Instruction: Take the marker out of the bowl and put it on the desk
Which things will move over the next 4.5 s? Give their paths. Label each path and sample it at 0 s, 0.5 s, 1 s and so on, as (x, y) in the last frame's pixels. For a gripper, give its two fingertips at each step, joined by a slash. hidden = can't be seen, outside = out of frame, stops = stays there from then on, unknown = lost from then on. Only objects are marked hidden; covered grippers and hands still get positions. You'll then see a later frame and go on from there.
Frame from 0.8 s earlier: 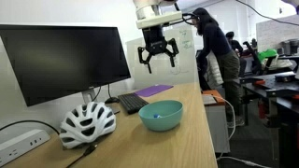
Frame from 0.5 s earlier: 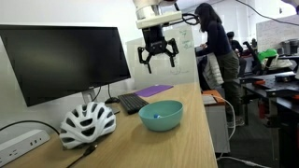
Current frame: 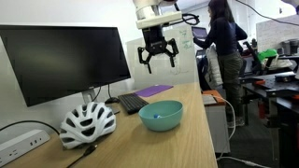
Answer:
blue and white marker: (157, 117) (157, 117) (157, 117) (157, 117) (157, 113) (156, 108) (160, 98) (164, 91) (168, 97) (169, 98)
gripper: (172, 67)/(151, 73) (171, 85)/(152, 92) (166, 105)/(149, 114) (165, 113)/(152, 120) (165, 118)/(157, 122) (158, 113)/(154, 115) (154, 88)/(150, 89) (167, 92)/(165, 93) (171, 97)/(169, 98) (168, 93)/(161, 94)

